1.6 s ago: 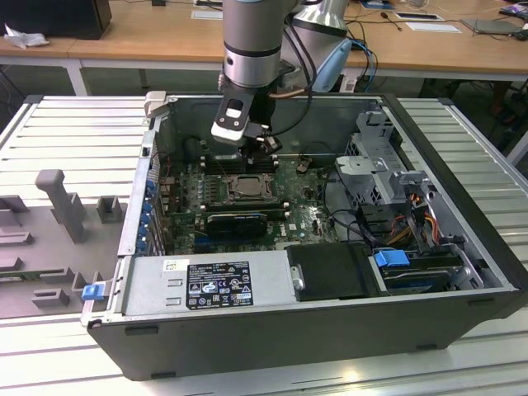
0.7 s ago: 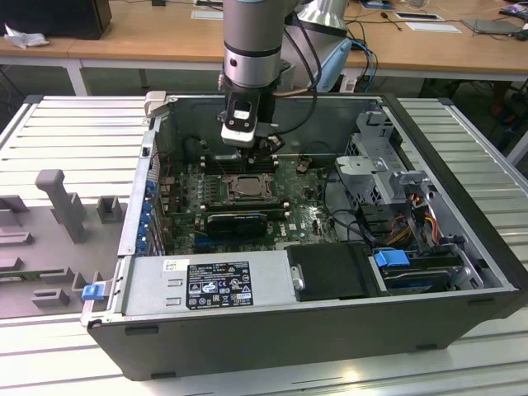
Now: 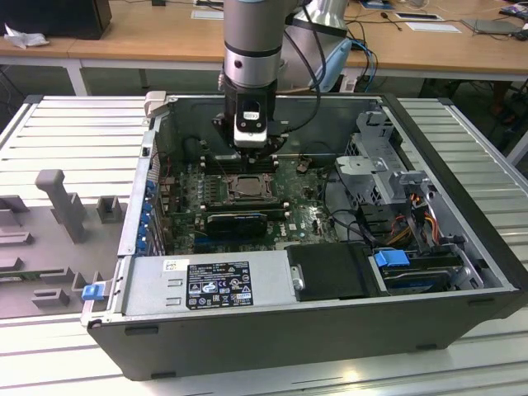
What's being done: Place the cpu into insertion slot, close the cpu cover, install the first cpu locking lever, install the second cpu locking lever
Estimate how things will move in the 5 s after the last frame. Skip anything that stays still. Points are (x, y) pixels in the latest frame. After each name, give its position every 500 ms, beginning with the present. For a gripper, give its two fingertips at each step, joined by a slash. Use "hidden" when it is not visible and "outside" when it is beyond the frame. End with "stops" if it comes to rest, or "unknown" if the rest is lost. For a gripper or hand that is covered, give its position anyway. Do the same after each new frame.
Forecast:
gripper: (247, 171)/(247, 171) (247, 169)/(247, 169) (246, 169)/(246, 169) (246, 169)/(246, 169) (246, 169)/(245, 169) (245, 170)/(245, 169) (245, 170)/(245, 170) (246, 170)/(245, 170) (232, 171)/(231, 171) (215, 170)/(215, 170) (208, 168)/(208, 168)

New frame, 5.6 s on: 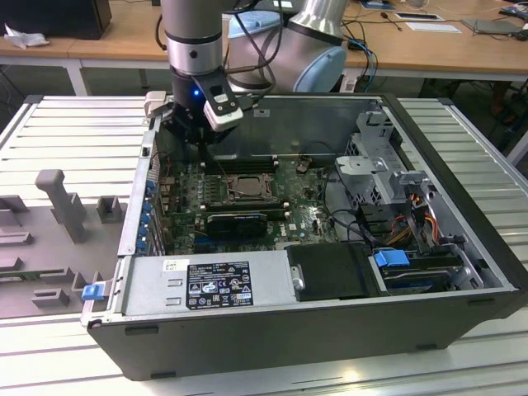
metal cpu locking lever: (221, 167) (228, 168) (234, 168) (240, 168) (244, 168) stops
gripper: (204, 160)/(204, 161) (210, 159)/(209, 159) (223, 159)/(223, 159) (237, 159)/(237, 159) (242, 158)/(242, 158) (243, 159)/(243, 159) (244, 162)/(244, 162) (248, 162)/(248, 162) (250, 163)/(250, 163) (253, 165)/(252, 165) (255, 168)/(255, 168)

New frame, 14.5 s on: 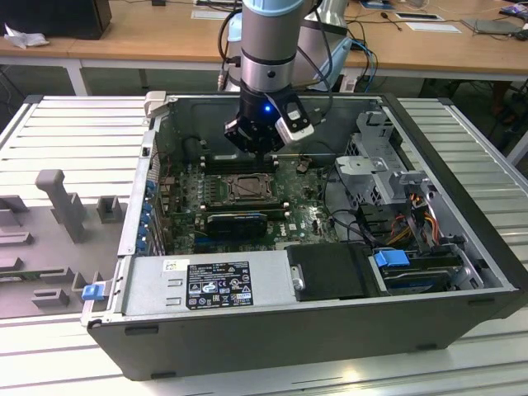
gripper: (258, 166)/(258, 166) (259, 166)/(258, 166) (259, 169)/(259, 169) (260, 172)/(259, 172) (260, 174)/(260, 174) (260, 172)/(260, 172) (261, 175)/(260, 175) (262, 181)/(261, 181) (262, 184)/(261, 185) (261, 189)/(261, 189) (255, 192)/(254, 192)

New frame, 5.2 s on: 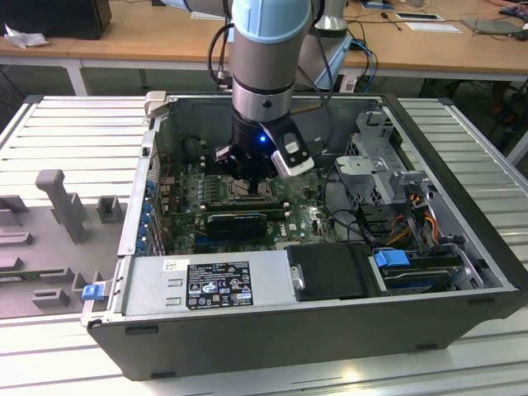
metal cpu locking lever: (249, 191) (249, 191) (249, 192) (249, 193) (248, 195) (247, 197) (247, 199) stops
gripper: (253, 192)/(252, 192) (250, 192)/(250, 192) (249, 192)/(249, 192) (244, 192)/(244, 192) (240, 195)/(240, 195) (239, 199)/(238, 199) (235, 201)/(235, 201) (233, 201)/(232, 201) (229, 201)/(228, 201) stops

